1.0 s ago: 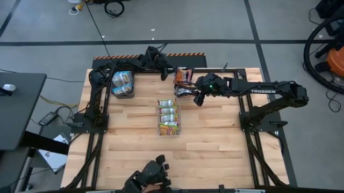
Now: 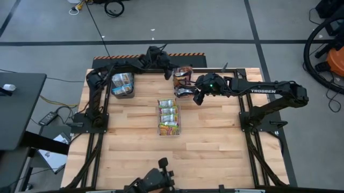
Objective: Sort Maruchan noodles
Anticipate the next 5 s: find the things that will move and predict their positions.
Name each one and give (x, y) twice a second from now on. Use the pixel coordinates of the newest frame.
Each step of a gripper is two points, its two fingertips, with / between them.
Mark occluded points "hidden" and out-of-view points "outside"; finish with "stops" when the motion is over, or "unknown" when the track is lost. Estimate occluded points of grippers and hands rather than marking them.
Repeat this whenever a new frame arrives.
robot's left gripper: (177, 67)/(177, 67) (174, 70)/(175, 73) (168, 77)/(167, 79) (156, 106)/(156, 106) (139, 105)/(139, 106) (135, 107)/(135, 107) (134, 110)/(134, 110) (133, 119)/(133, 120) stops
robot's right gripper: (191, 91)/(194, 85) (191, 91)/(194, 85) (187, 101)/(188, 97) (197, 112)/(197, 111) (208, 105)/(208, 105) (216, 113)/(216, 113) (214, 113)/(214, 111) stops

